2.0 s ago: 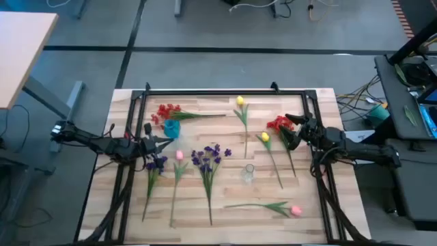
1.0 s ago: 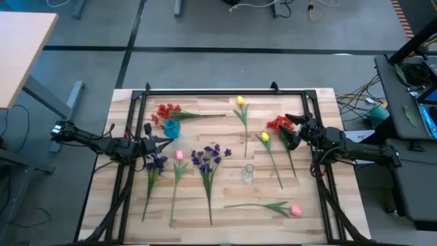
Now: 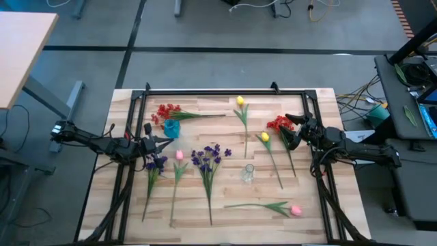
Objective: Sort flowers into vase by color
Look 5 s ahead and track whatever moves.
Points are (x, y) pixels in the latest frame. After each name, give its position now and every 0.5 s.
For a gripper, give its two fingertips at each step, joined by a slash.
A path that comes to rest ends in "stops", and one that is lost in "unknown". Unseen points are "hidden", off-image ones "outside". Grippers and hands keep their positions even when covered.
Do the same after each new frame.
yellow tulip: (270, 156) (270, 156) (270, 156) (270, 156) (270, 156) (270, 156) (269, 156) (265, 156) (265, 155) (267, 152) (261, 137)
robot's left gripper: (174, 140)/(174, 140) (173, 137)/(173, 137) (173, 137)/(173, 137) (175, 139)/(175, 139) (181, 144)/(181, 144) (194, 148)/(194, 148) stops
robot's right gripper: (277, 126)/(283, 116) (278, 126)/(281, 119) (278, 126)/(281, 119) (282, 125)/(282, 117) (274, 134)/(278, 129) (272, 149)/(282, 144) (269, 155)/(279, 149) (264, 148)/(275, 142) (261, 149)/(269, 145) (262, 146)/(263, 145) (257, 133)/(258, 133)

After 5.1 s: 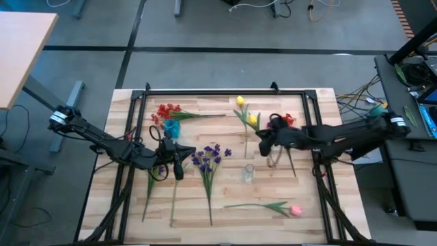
yellow tulip: (259, 134) (265, 137) (261, 146) (257, 150) (253, 152) (246, 159) stops
purple flower bunch: (152, 178) (152, 178) (152, 178) (152, 178) (152, 178) (152, 178) (152, 178) (152, 178) (152, 178) (154, 179) (161, 176)
robot's left gripper: (196, 149)/(196, 149) (196, 149)/(196, 149) (196, 149)/(196, 149) (196, 149)/(196, 149) (196, 149)/(196, 149) (197, 148)/(197, 148) (171, 162)/(174, 165) (151, 179)/(158, 185) (144, 180)/(152, 182) (149, 182)/(155, 184) (156, 185)/(157, 185)
robot's right gripper: (255, 132)/(255, 132) (261, 135)/(261, 135) (257, 144)/(257, 144) (253, 148)/(253, 148) (250, 152)/(249, 149) (250, 158)/(250, 147) (257, 159)/(258, 148) stops

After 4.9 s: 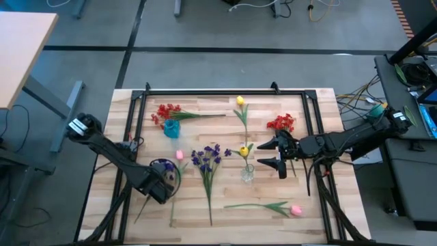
purple flower bunch: (158, 181) (175, 154) (146, 100) (147, 101) (149, 102) (151, 103) (158, 108) (166, 113) (169, 113) stops
robot's left gripper: (154, 187)/(155, 187) (179, 159)/(179, 159) (156, 100)/(156, 100) (179, 102)/(179, 102) (173, 107)/(173, 107) (157, 104)/(157, 104) (159, 105)/(161, 107) (153, 112)/(162, 119) (151, 118)/(158, 124) (146, 110)/(153, 117) (147, 106)/(154, 114)
robot's right gripper: (257, 160)/(257, 149) (257, 160)/(257, 149) (257, 160)/(257, 149) (257, 158)/(257, 147) (257, 158)/(257, 147) (257, 158)/(257, 147) (257, 158)/(257, 147) (258, 153)/(261, 144) (274, 138)/(282, 133) (280, 141)/(291, 137) (280, 142)/(289, 138)

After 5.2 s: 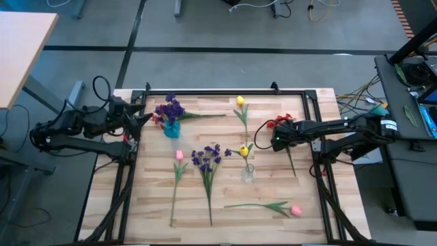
red flower bunch: (284, 137) (280, 127) (267, 105) (242, 90) (217, 101) (207, 106) (196, 107) (171, 108) (159, 107) (156, 107) (153, 110)
robot's left gripper: (147, 106)/(154, 114) (151, 104)/(158, 112) (176, 108)/(180, 121) (199, 116)/(201, 134) (212, 109)/(216, 127) (219, 111)/(221, 121) (216, 119)/(216, 119) (183, 119)/(183, 119) (170, 111)/(170, 111) (168, 109)/(168, 109) (163, 107)/(163, 107)
robot's right gripper: (282, 142)/(290, 139) (282, 138)/(282, 138) (265, 105)/(266, 105) (241, 97)/(241, 96) (214, 113)/(214, 112) (208, 116)/(207, 115) (215, 118)/(213, 107) (237, 115)/(237, 101) (233, 118)/(234, 105) stops

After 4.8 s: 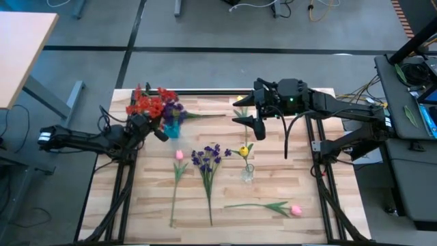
red flower bunch: (153, 108) (154, 112) (156, 116) (157, 118) (159, 122) stops
robot's left gripper: (164, 107)/(164, 107) (161, 106)/(163, 107) (161, 108)/(167, 112) (156, 111)/(169, 121) (154, 119)/(165, 130) (141, 111)/(154, 122) (142, 101)/(156, 112) (146, 102)/(160, 113) (144, 98)/(159, 109) (145, 98)/(160, 110) (149, 101)/(163, 113)
robot's right gripper: (232, 119)/(233, 106) (232, 119)/(233, 106) (233, 121)/(234, 107) (234, 120)/(235, 107) (245, 90)/(251, 82) (246, 88)/(254, 82) (245, 103)/(252, 98) (243, 109)/(249, 105) (241, 115)/(248, 110) (243, 114)/(245, 113) (242, 106)/(242, 106)

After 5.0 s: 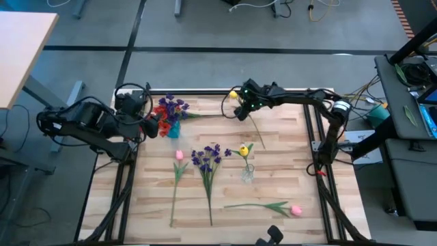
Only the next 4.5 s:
yellow tulip: (247, 115) (252, 97) (266, 112) (267, 137) (269, 144) (260, 149) (256, 150) (253, 156) (261, 154) (261, 150)
robot's left gripper: (149, 101)/(163, 113) (155, 112)/(168, 126) (158, 123)/(169, 141) (164, 138)/(175, 157) (167, 142)/(177, 161) (167, 142)/(177, 161) (167, 142)/(177, 161) (168, 149)/(178, 167) (166, 176)/(176, 192) (163, 187)/(174, 202)
robot's right gripper: (242, 106)/(242, 106) (248, 90)/(248, 90) (266, 109)/(266, 109) (265, 135)/(265, 135) (268, 140)/(268, 139) (259, 144)/(259, 144) (255, 147)/(255, 141) (257, 152)/(257, 142) (265, 151)/(266, 141) (274, 147)/(276, 139)

